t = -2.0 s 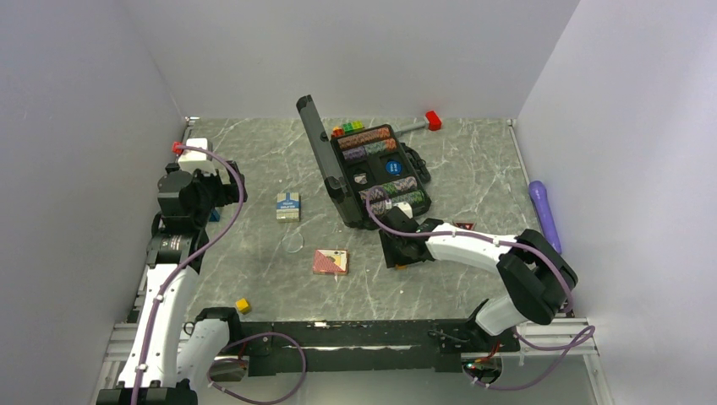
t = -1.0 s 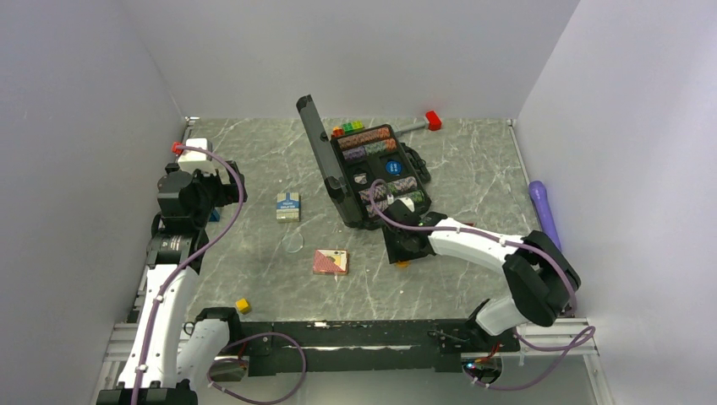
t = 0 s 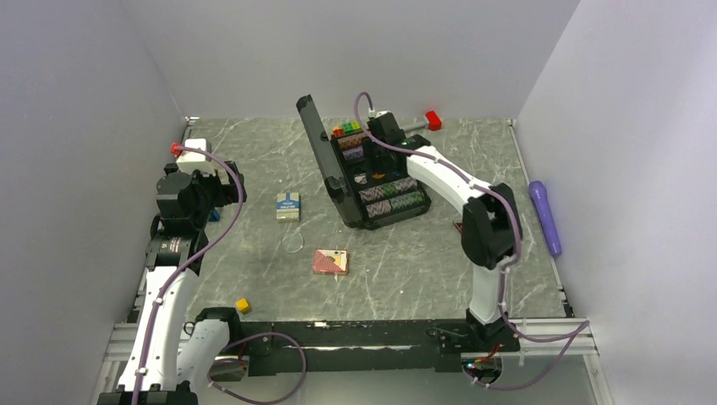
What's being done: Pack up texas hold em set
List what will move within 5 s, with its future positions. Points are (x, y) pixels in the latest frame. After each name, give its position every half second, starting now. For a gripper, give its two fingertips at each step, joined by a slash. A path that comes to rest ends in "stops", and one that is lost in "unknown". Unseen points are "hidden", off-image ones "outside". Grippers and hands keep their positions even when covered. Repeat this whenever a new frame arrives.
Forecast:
orange round dealer button: (379, 175) (366, 176) stops
robot's right gripper: (370, 171)/(385, 168) (358, 175)/(372, 172) (355, 178)/(369, 175) (353, 179)/(370, 175) (352, 178)/(371, 174) (355, 172)/(370, 168) (360, 181)/(368, 179) (360, 183)/(368, 181) (359, 177)/(367, 176) (358, 168)/(372, 166) (400, 159)/(423, 158)

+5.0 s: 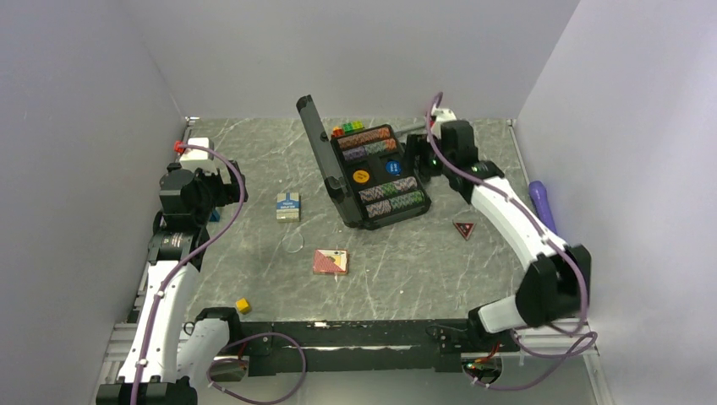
red card deck: (330, 262) (330, 262) (330, 262) (330, 262) (330, 262) (329, 262) (339, 263) (382, 226) (405, 182) hidden hidden
robot's right gripper: (400, 164)/(424, 162) (364, 241)/(377, 221) (342, 276)/(350, 250) (341, 276)/(350, 247) (335, 274)/(342, 248) (335, 274)/(341, 253) (345, 282)/(354, 263) (385, 245)/(404, 230) (409, 189)/(433, 184) (389, 169)/(409, 163) (390, 170)/(410, 164)

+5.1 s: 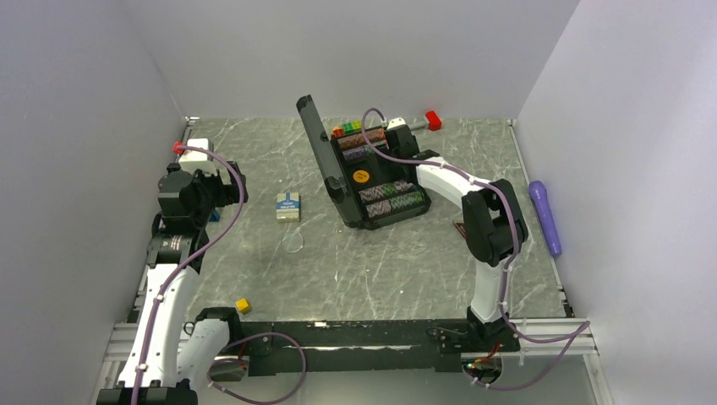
robot's left gripper: (207, 177)/(243, 176) (207, 177)/(244, 176) (208, 177)/(244, 176) (208, 177)/(244, 176) (208, 177)/(244, 176) (208, 177)/(244, 176) (208, 177)/(244, 176) (208, 177)/(244, 176) (208, 177)/(244, 176) (229, 192)/(260, 191) (268, 210)/(296, 213)
robot's right gripper: (389, 171)/(410, 166) (388, 172)/(408, 166) (387, 172)/(409, 166) (390, 164)/(410, 159) (395, 167)/(409, 165) (393, 175)/(403, 175) (390, 174)/(403, 174) (397, 157)/(405, 156) (393, 164)/(400, 164) (397, 155)/(413, 154) (408, 151)/(428, 150)

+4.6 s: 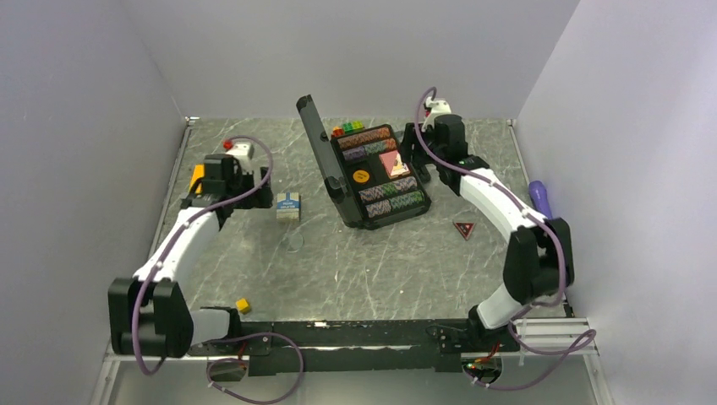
blue and cream card box: (288, 207) (288, 207) (288, 207) (283, 208) (275, 196) (295, 199) (333, 220) (353, 227) (353, 225) (367, 193) (389, 164)
robot's left gripper: (242, 196)/(272, 197) (271, 213)/(299, 216) (279, 212)/(304, 215) (280, 211)/(298, 213) (258, 199)/(280, 201) (277, 197)/(297, 212) (328, 223)/(339, 248) (336, 222)/(345, 247) (336, 220)/(346, 245) (326, 199)/(345, 237) (233, 164)/(272, 174)
robot's right gripper: (400, 149)/(418, 148) (410, 152)/(430, 151) (411, 154)/(431, 154) (409, 157)/(429, 156) (403, 160)/(421, 156) (387, 163)/(402, 159) (348, 198)/(356, 192) (351, 214)/(358, 208) (350, 222)/(353, 220) (366, 201)/(368, 199) (406, 139)/(410, 140)

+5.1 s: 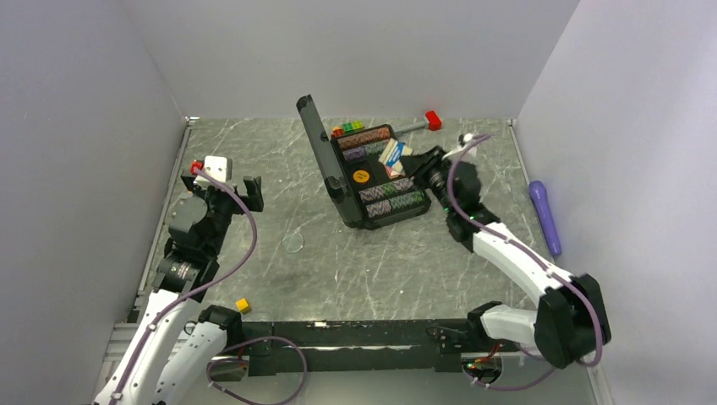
blue and cream card box: (395, 157) (384, 165) (370, 170) (365, 174) (367, 176) (367, 176) (366, 176) (365, 178) (363, 175) stops
robot's right gripper: (402, 156)/(406, 158) (392, 164)/(396, 167) (374, 170)/(377, 174) (364, 163)/(376, 177) (384, 151)/(403, 161) (378, 173)/(395, 166) (375, 180)/(388, 172) (362, 185)/(374, 178) (357, 184)/(372, 176) stops

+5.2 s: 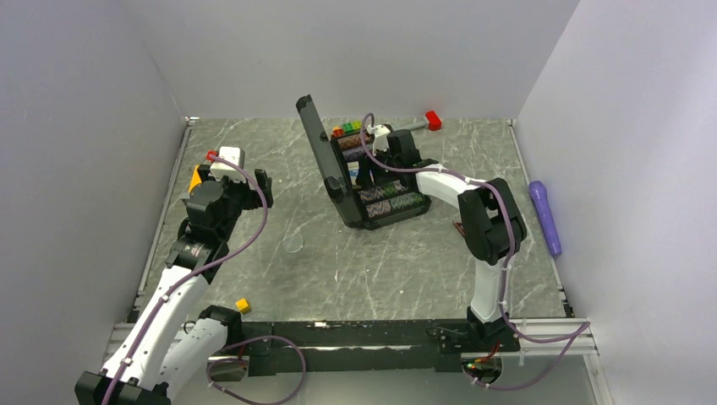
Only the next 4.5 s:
robot's right gripper: (357, 181)/(371, 174) (355, 172)/(377, 163) (347, 182)/(371, 172) (354, 180)/(373, 172) (353, 177)/(372, 171) (351, 177)/(372, 171) (353, 172)/(378, 166) (367, 165)/(381, 162) (367, 178)/(376, 176) (366, 176)/(379, 173)

